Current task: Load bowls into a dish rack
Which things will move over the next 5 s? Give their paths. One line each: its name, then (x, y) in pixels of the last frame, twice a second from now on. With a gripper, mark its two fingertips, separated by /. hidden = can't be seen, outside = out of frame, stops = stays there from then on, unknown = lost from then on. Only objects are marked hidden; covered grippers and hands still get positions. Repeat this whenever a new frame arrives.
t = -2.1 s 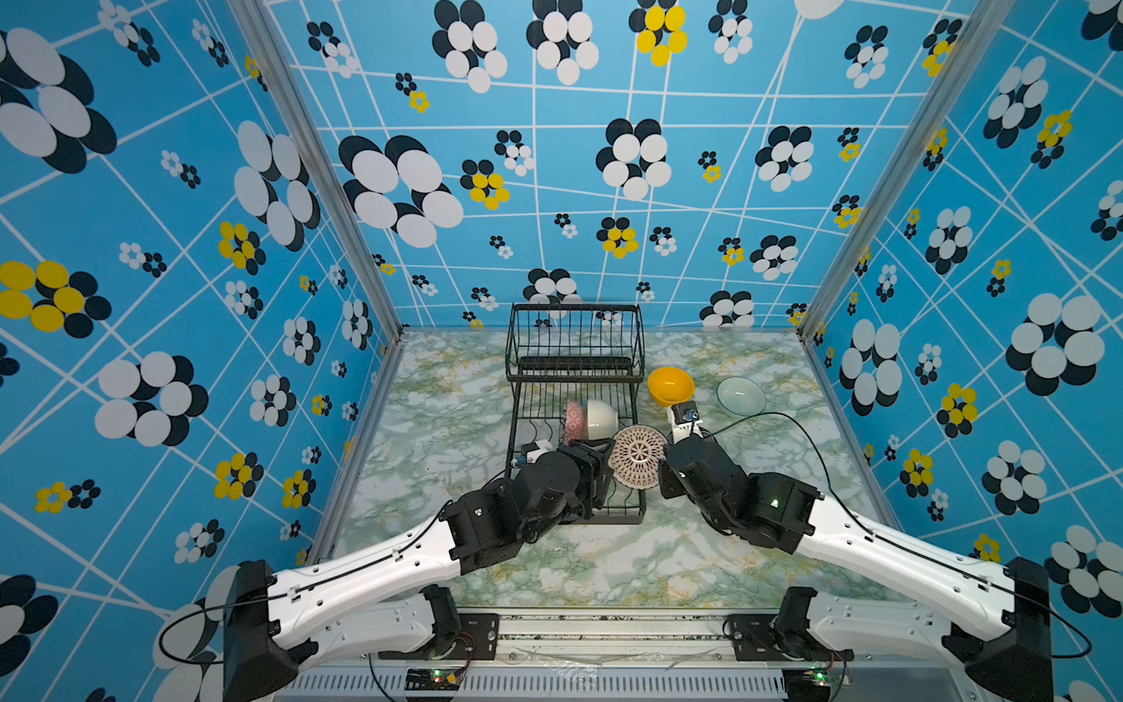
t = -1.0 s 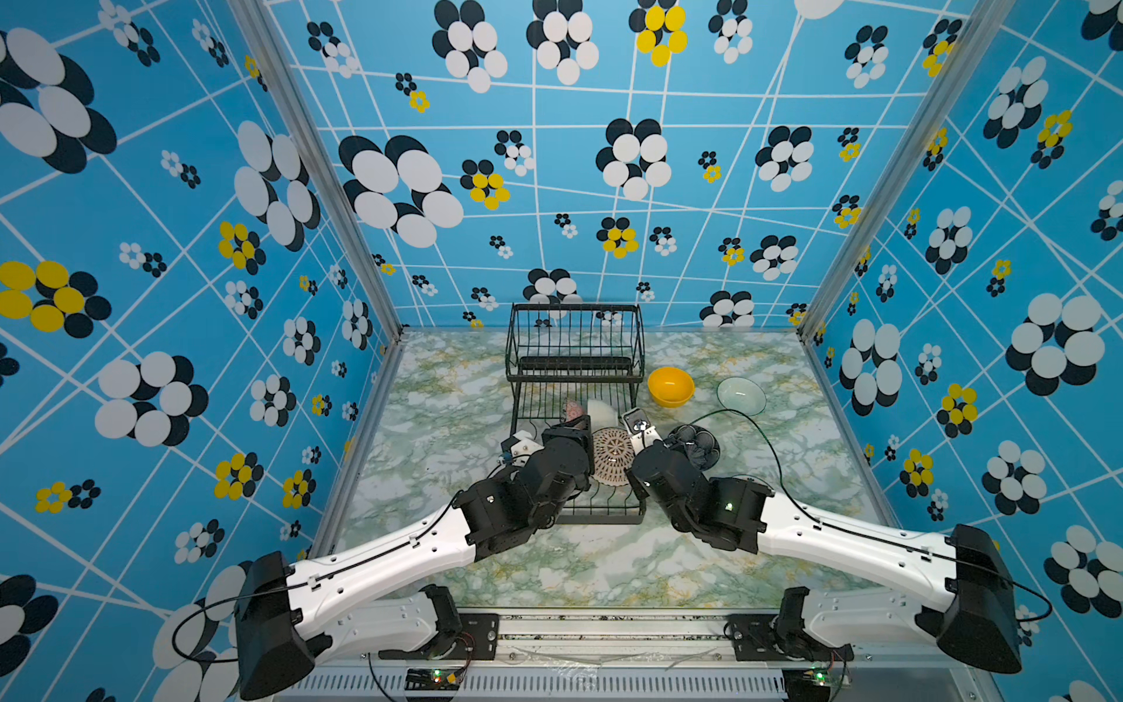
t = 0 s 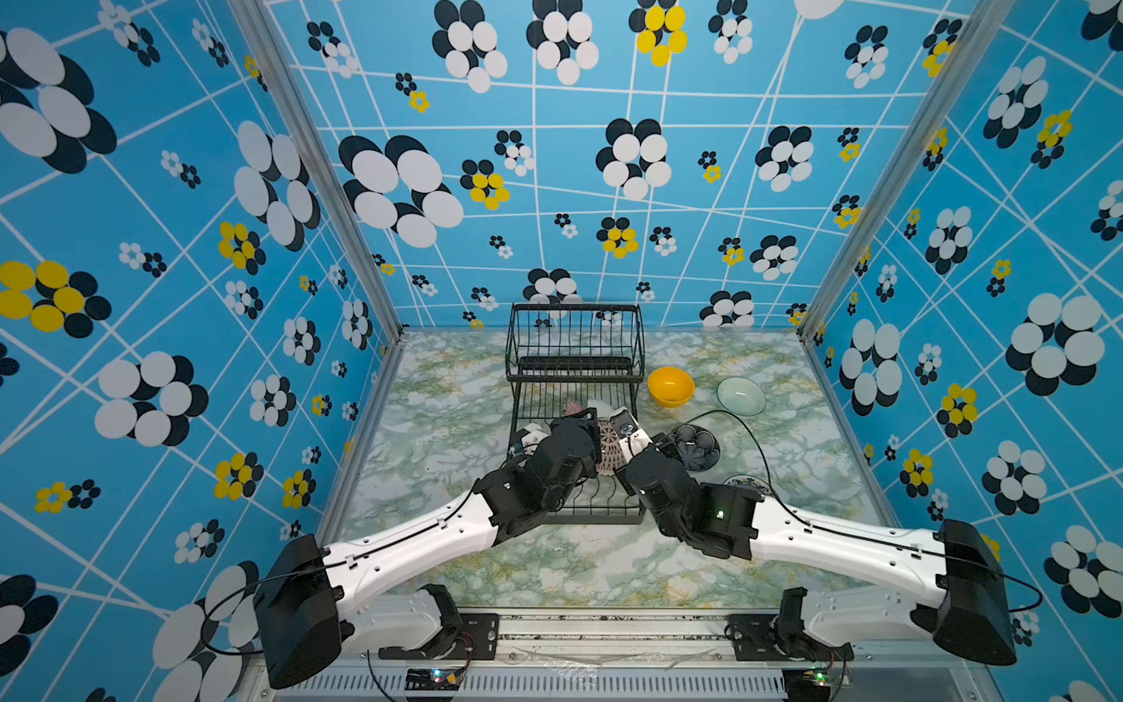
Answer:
brown and white lattice bowl: (604, 448) (605, 446) (605, 446) (607, 444) (574, 451) (521, 462) (516, 460) (524, 443) (532, 430) (534, 426) (536, 421)
robot's left gripper: (596, 426)/(593, 409) (596, 417)/(595, 410) (599, 415)/(598, 410) (600, 417)/(599, 413) (564, 437)/(564, 434) (520, 451)/(520, 449) (523, 454)/(524, 453) (526, 449)/(527, 448) (534, 422)/(535, 422) (535, 420)/(536, 419) (538, 413)/(538, 412)
robot's right gripper: (628, 432)/(631, 431) (629, 430)/(632, 429) (630, 432)/(633, 430) (630, 438)/(645, 431) (637, 452)/(674, 437) (603, 470)/(648, 447) (576, 487)/(618, 465) (573, 489)/(614, 468) (565, 494)/(605, 472) (559, 495)/(599, 474) (554, 495)/(594, 473)

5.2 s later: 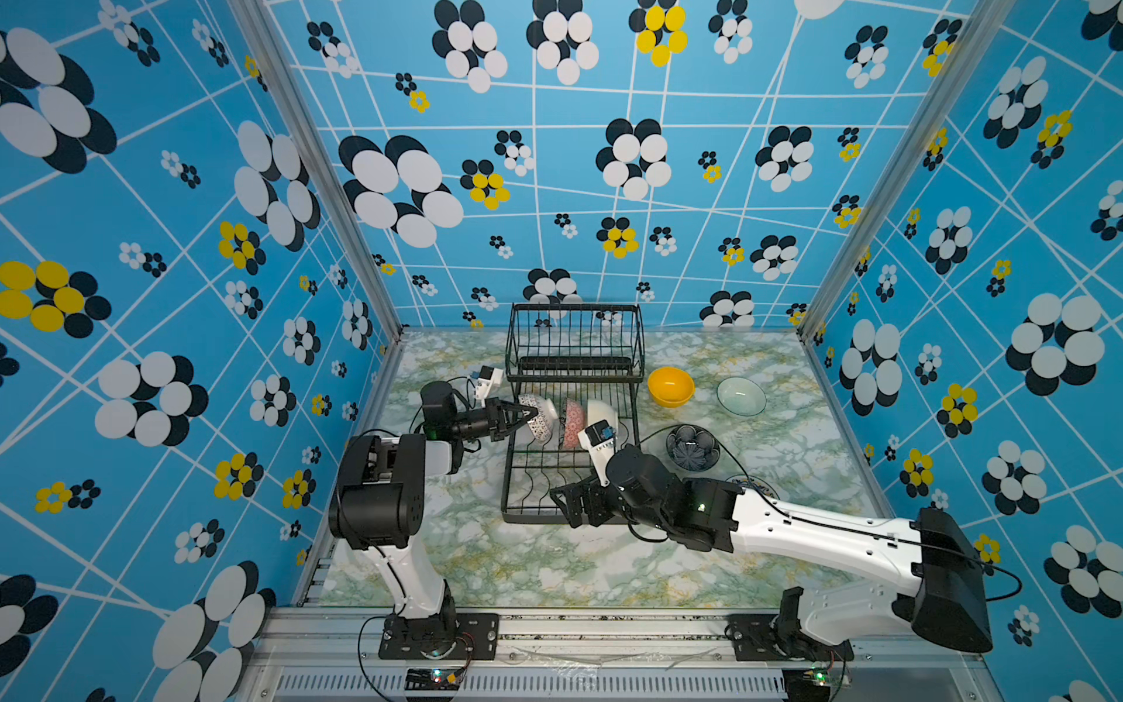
robot's left gripper: (537, 412)/(537, 411) (536, 415)/(536, 414) (537, 420)/(537, 419) (537, 423)/(537, 422) (535, 426)/(537, 424) (534, 427)/(536, 425) (527, 423)/(530, 420) (519, 425)/(523, 422) (507, 427)/(512, 424) (483, 437)/(500, 432) (523, 476)/(549, 485)
robot's right gripper: (551, 494)/(590, 473) (546, 493)/(585, 472) (545, 494)/(585, 472) (545, 494)/(584, 473) (546, 495)/(585, 474) (546, 495)/(585, 474) (547, 496)/(586, 475) (559, 495)/(599, 474) (577, 494)/(619, 476) (623, 486)/(666, 479) (688, 486)/(727, 494)

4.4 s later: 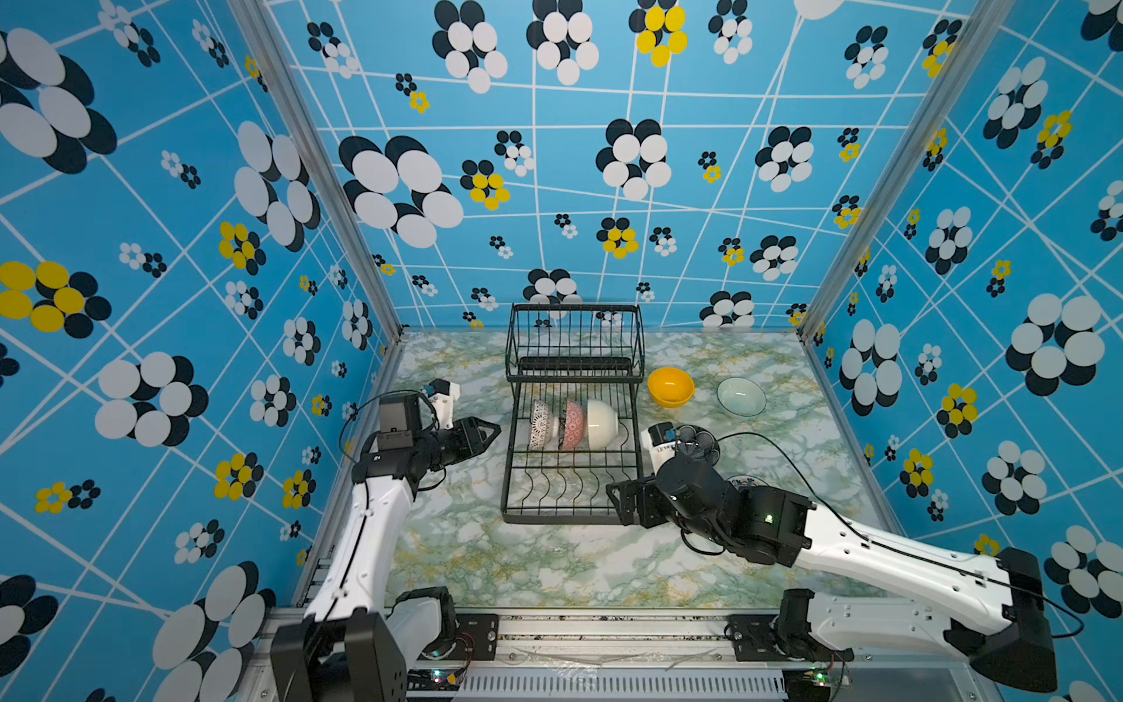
dark patterned bowl: (693, 448) (693, 448) (693, 448) (693, 448) (693, 448) (693, 448) (686, 442) (696, 441) (693, 444) (673, 442) (652, 447)
robot's left gripper: (485, 434)/(499, 429) (514, 470)/(541, 476) (527, 480)/(555, 497) (529, 482)/(556, 500) (531, 484)/(558, 503) (529, 482)/(557, 500) (528, 482)/(557, 498) (524, 481)/(555, 496) (510, 474)/(543, 484) stops
robot's right gripper: (608, 489)/(651, 478) (679, 489)/(721, 495) (714, 476)/(740, 485) (714, 457)/(732, 463) (708, 447)/(723, 450) (709, 452)/(722, 454) (710, 444)/(711, 445) (719, 440)/(721, 440) (718, 440)/(720, 440) (701, 432)/(703, 432) (680, 439)/(682, 439)

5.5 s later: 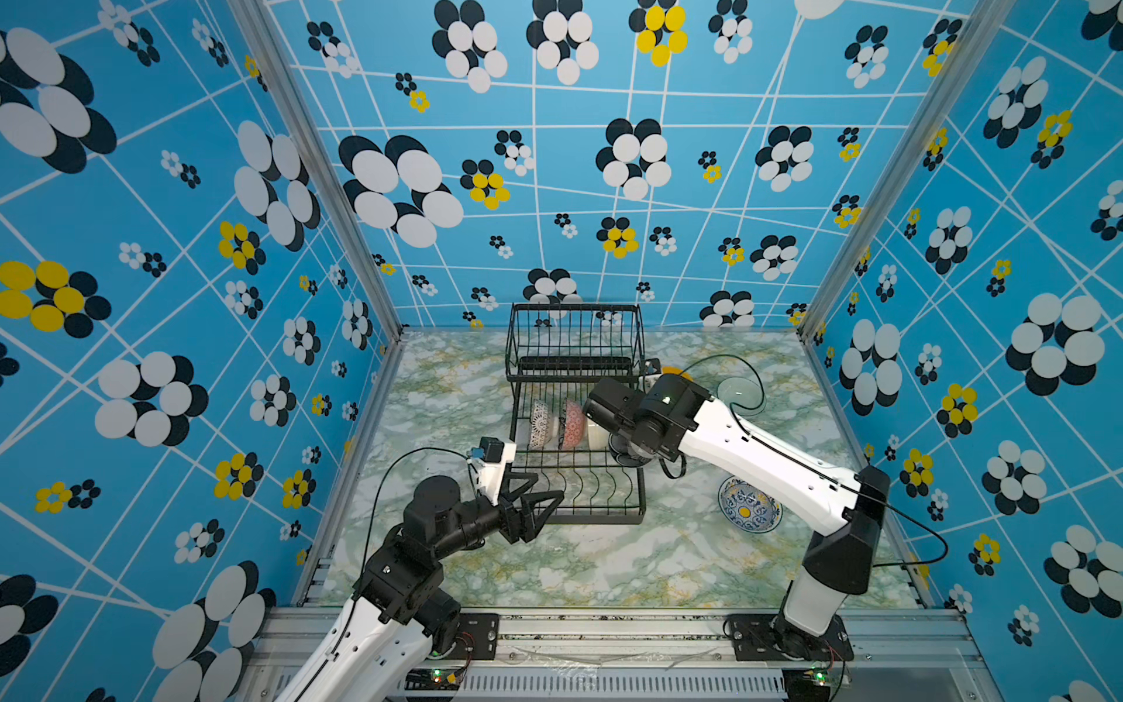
dark patterned bowl: (632, 442) (604, 435) (602, 437) (601, 437) (601, 437) (600, 437) (600, 437) (599, 445) (597, 449) (583, 460) (583, 465)
robot's left gripper: (538, 477)/(562, 494) (583, 493)/(598, 527) (599, 479)/(606, 501) (599, 463)/(606, 482) (607, 460)/(611, 472) (608, 462)/(609, 466) (607, 464)/(608, 467) (607, 474)/(608, 478) (603, 485)/(604, 489) (598, 489)/(600, 493) (593, 482)/(595, 484)
robot's right gripper: (662, 429)/(664, 429) (627, 416)/(629, 415) (625, 418)/(627, 418) (624, 419)/(626, 418) (624, 419)/(626, 419) (622, 421)/(624, 420) (622, 423)/(624, 423) (623, 438)/(633, 434) (624, 435)/(641, 430) (631, 441)/(678, 439) (623, 464)/(666, 457)

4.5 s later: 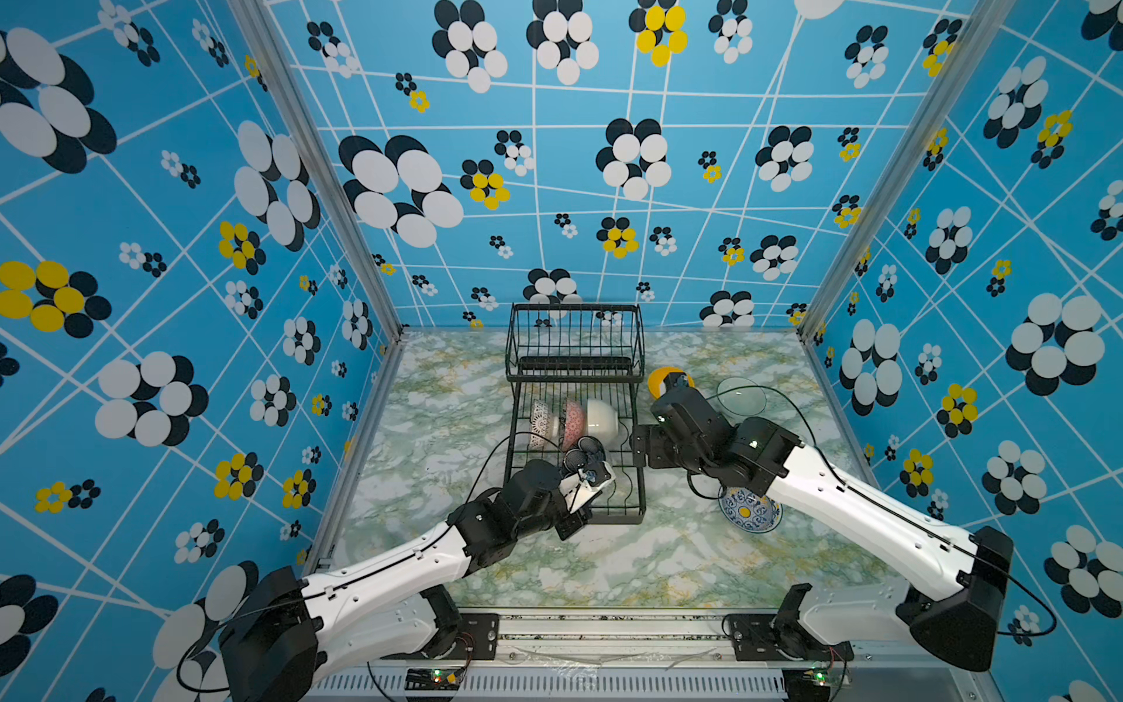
dark patterned bowl: (583, 460) (583, 465) (582, 467) (604, 477) (621, 476) stops
robot's left gripper: (598, 489)/(600, 493) (593, 482)/(595, 484) (582, 468)/(584, 469) (604, 476)/(605, 476) (622, 476)/(622, 476) (624, 476)/(625, 476) (625, 476)/(626, 476) (626, 471)/(627, 470) stops
robot's right gripper: (631, 441)/(678, 439) (623, 464)/(666, 457) (617, 491)/(656, 477) (621, 499)/(658, 479) (623, 503)/(659, 480) (623, 506)/(659, 483) (619, 512)/(655, 488) (617, 513)/(653, 488) (611, 513)/(646, 488) (605, 506)/(642, 482) (608, 502)/(644, 478)

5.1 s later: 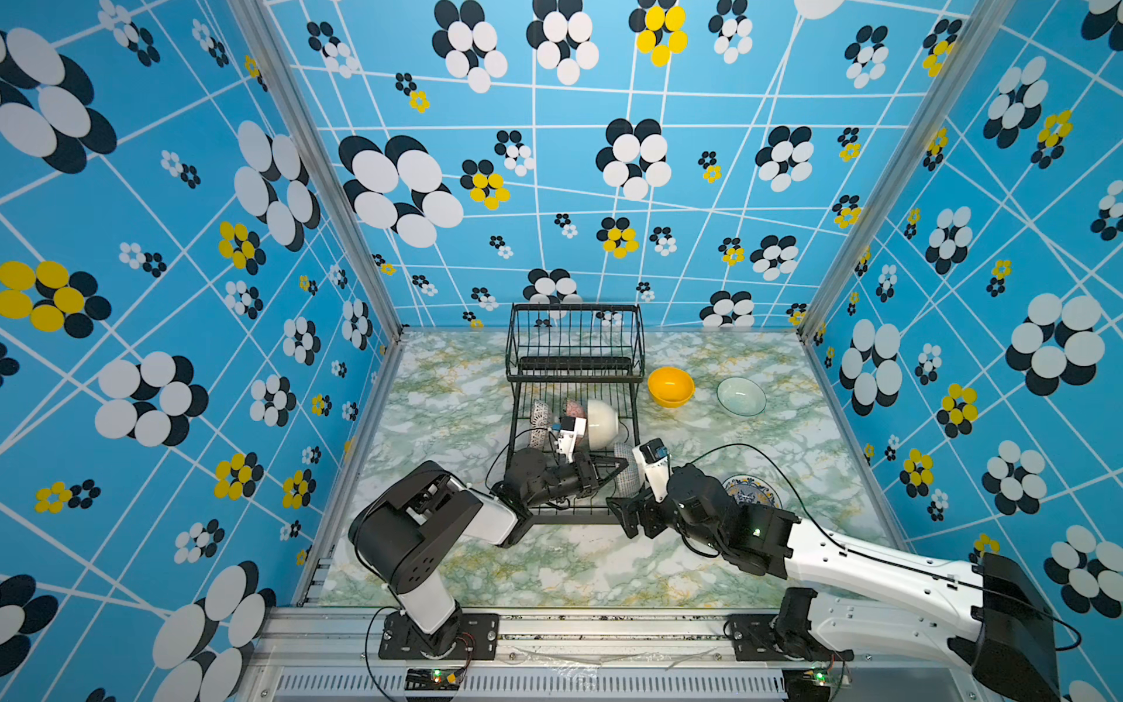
robot's right gripper: (608, 501)/(645, 477) (608, 502)/(645, 478) (606, 501)/(643, 477) (606, 501)/(643, 477) (602, 504)/(638, 480) (601, 500)/(638, 477) (604, 491)/(644, 469) (607, 489)/(647, 469) (611, 484)/(652, 466) (612, 485)/(653, 466) (635, 475)/(679, 467)

